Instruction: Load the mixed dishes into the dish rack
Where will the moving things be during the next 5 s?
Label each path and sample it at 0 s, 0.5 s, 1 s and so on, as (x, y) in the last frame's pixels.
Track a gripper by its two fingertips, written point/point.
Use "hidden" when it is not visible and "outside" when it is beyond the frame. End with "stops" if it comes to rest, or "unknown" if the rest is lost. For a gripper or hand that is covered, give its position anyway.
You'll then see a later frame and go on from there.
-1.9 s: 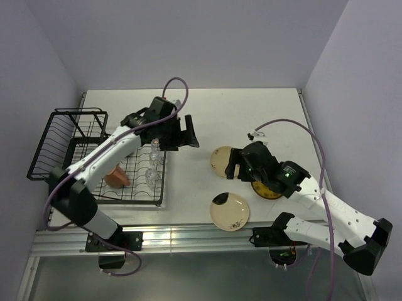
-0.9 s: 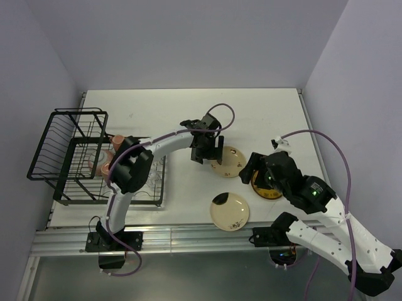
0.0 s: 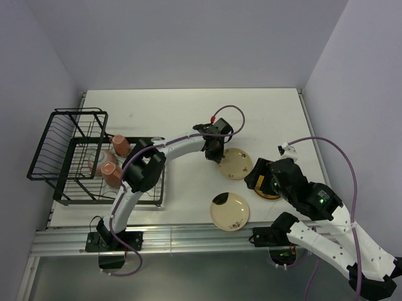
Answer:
cream plate with floral rim: (235, 164) (225, 164) (224, 158) (214, 163) (203, 153) (164, 120) (108, 124) (74, 147) (56, 161) (53, 163) (53, 164)
robot's left gripper: (218, 162)/(218, 162) (211, 158)/(211, 158) (208, 152)/(208, 152) (193, 155)/(193, 155) (179, 150)/(185, 151) (106, 117)/(113, 117) (94, 118)/(86, 131) (78, 112)/(51, 145) (48, 116)/(7, 160) (44, 116)/outside (45, 118)/outside
robot's right gripper: (246, 178)/(264, 183) (239, 179)/(258, 182) (231, 170)/(248, 172) (222, 167)/(232, 167) (216, 157)/(217, 156) (176, 118)/(177, 118) (117, 117)/(118, 116) (87, 143)/(87, 142) (74, 153)/(75, 152) (73, 157)/(73, 156) (72, 160)/(73, 159)

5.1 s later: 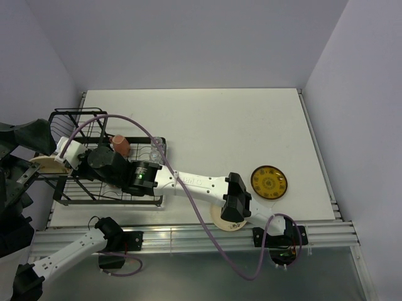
cream plate with floral rim: (53, 164) (53, 165) (47, 155) (53, 144) (57, 146) (58, 149) (58, 149) (58, 148) (61, 148) stops
robot's left gripper: (45, 118)/outside (50, 116)/(7, 154) (52, 115)/(9, 154) (57, 115)/(13, 156) (54, 118)/(10, 160) (51, 120)/(6, 161) (49, 119)/(4, 160) (49, 119)/(3, 160) (51, 119)/(6, 159) (54, 118)/(11, 157) (61, 114)/(21, 150)
robot's right gripper: (72, 161)/(73, 160) (72, 164)/(73, 163) (68, 150)/(68, 149) (71, 137)/(72, 136) (74, 145)/(74, 145) (74, 145)/(74, 144) (75, 145)/(75, 144) (77, 145)/(77, 144) (77, 148)/(80, 143) (75, 151)/(83, 138) (74, 150)/(85, 132)

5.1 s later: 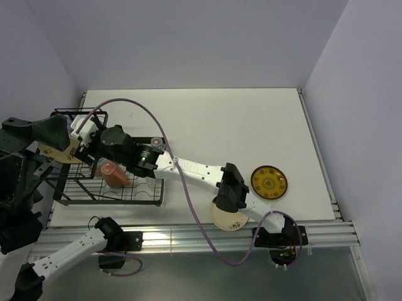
cream plate with dark patch: (229, 211) (229, 211) (229, 211) (229, 211) (230, 211) (228, 201) (223, 178) (214, 163) (176, 140) (97, 121) (70, 152)
robot's left gripper: (63, 113)/(23, 147) (102, 93)/(85, 109) (197, 160)/(212, 159) (205, 199)/(219, 202) (204, 205)/(215, 208) (219, 205)/(219, 205) (209, 185)/(209, 185) (195, 151)/(195, 151) (150, 136)/(172, 142) (38, 111)/(28, 108) (22, 118)/outside
robot's right gripper: (74, 150)/(85, 131) (149, 136)/(171, 121) (237, 172)/(256, 178) (249, 163)/(267, 173) (252, 164)/(270, 173) (252, 165)/(271, 174) (247, 168)/(265, 174) (229, 165)/(241, 163) (204, 150)/(204, 150) (114, 120)/(114, 120) (90, 146)/(90, 146)

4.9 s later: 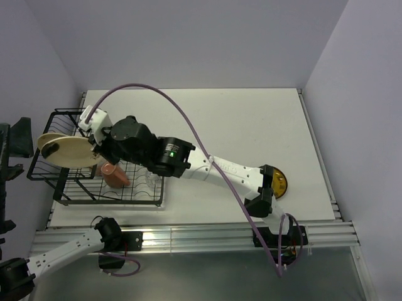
cream plate with dark patch: (72, 152) (61, 152) (60, 151) (57, 153) (57, 153) (57, 157) stops
robot's left gripper: (28, 116)/(7, 120) (36, 120)/(12, 125) (37, 125)/(7, 132) (41, 127)/(11, 133) (32, 132)/outside (28, 133)/outside (28, 134)/outside (31, 133)/outside (62, 125)/(35, 127) (151, 115)/(159, 109) (209, 146)/(226, 142)
robot's right gripper: (95, 144)/(95, 144) (82, 146)/(82, 146) (77, 142)/(77, 142) (77, 146)/(77, 146) (76, 149)/(76, 149) (79, 155)/(79, 155) (76, 159)/(80, 153) (70, 159)/(82, 144) (88, 153)/(102, 136) (230, 113)/(249, 116) (256, 181)/(266, 195)

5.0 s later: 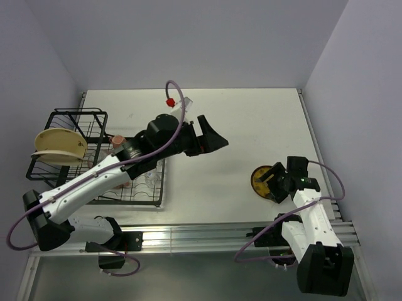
yellow patterned plate with dark rim: (269, 182) (268, 185) (268, 186) (248, 191) (242, 193) (243, 193) (244, 192) (236, 188) (216, 158) (193, 139) (129, 118)
robot's left gripper: (209, 146)/(226, 142) (218, 157)/(236, 153) (217, 160)/(235, 156) (204, 164)/(223, 160) (200, 179)/(219, 176) (210, 196)/(226, 194) (229, 197)/(232, 196) (218, 184)/(218, 184) (197, 159)/(197, 159) (167, 146)/(187, 143) (20, 122)/(2, 119)
robot's right gripper: (256, 181)/(266, 195) (255, 184)/(263, 197) (250, 179)/(258, 192) (217, 181)/(229, 190) (241, 143)/(255, 152) (255, 155)/(267, 167) (253, 156)/(265, 167) (247, 163)/(260, 171) (229, 165)/(235, 166) (206, 144)/(206, 144) (151, 120)/(151, 120)

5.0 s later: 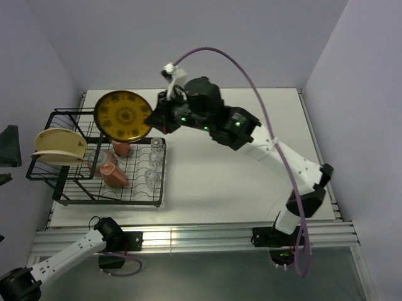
yellow patterned plate with dark rim: (124, 116) (81, 147) (63, 159) (52, 165) (51, 161) (51, 162) (51, 162) stops
robot's left gripper: (17, 123)/outside (19, 124)/outside (13, 126)/outside (22, 130)/outside (27, 131)/outside (28, 133)/outside (28, 135)/outside (28, 136)/outside (32, 135)/(2, 144) stops
robot's right gripper: (146, 121)/(146, 121) (105, 147)/(105, 147) (84, 157)/(84, 157) (76, 156)/(76, 156) (73, 156)/(73, 156) (74, 157)/(74, 157) (74, 159)/(74, 159) (77, 163)/(77, 163) (76, 163)/(76, 163) (76, 164)/(76, 164) (73, 167)/(76, 163)

